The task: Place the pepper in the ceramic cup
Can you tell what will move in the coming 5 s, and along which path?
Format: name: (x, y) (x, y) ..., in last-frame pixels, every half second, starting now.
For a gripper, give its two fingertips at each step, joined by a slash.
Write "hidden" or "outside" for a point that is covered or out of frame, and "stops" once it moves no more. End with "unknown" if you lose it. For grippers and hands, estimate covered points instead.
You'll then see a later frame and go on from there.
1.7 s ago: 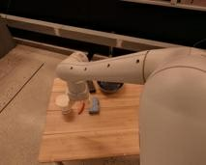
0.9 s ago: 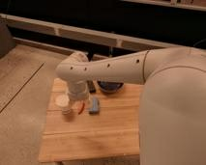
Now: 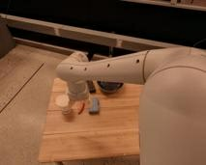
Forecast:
robot's right gripper: (73, 110)/(92, 108) (73, 109)/(92, 106) (65, 98)/(84, 91) (68, 95)/(86, 88) (73, 93)/(90, 88) (69, 92)/(86, 89) (71, 98)/(87, 93) (74, 99)/(90, 95) (74, 100)/(89, 97) (71, 104)/(85, 100) (75, 102)/(78, 101)

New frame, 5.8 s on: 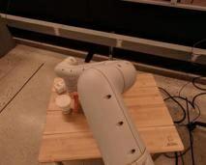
red chili pepper: (76, 103) (76, 103) (81, 108) (80, 105) (82, 108) (74, 104) (68, 101) (66, 98) (62, 92) (60, 90) (58, 91)
robot's right gripper: (75, 97)/(76, 97) (78, 100)/(79, 100) (83, 102)/(84, 102) (81, 100)/(82, 99) (83, 103)/(84, 103) (74, 95)/(75, 94) (66, 94)/(67, 93) (63, 92)/(64, 92) (60, 85)/(61, 85) (51, 83)/(53, 81) (47, 91)/(58, 80)

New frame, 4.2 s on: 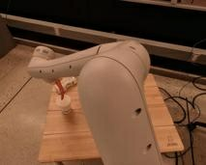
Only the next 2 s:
red chili pepper: (61, 89) (59, 91) (58, 92) (60, 98) (61, 104)
robot's right gripper: (57, 83)/(58, 82) (48, 86)/(53, 81) (47, 93)/(60, 80) stops

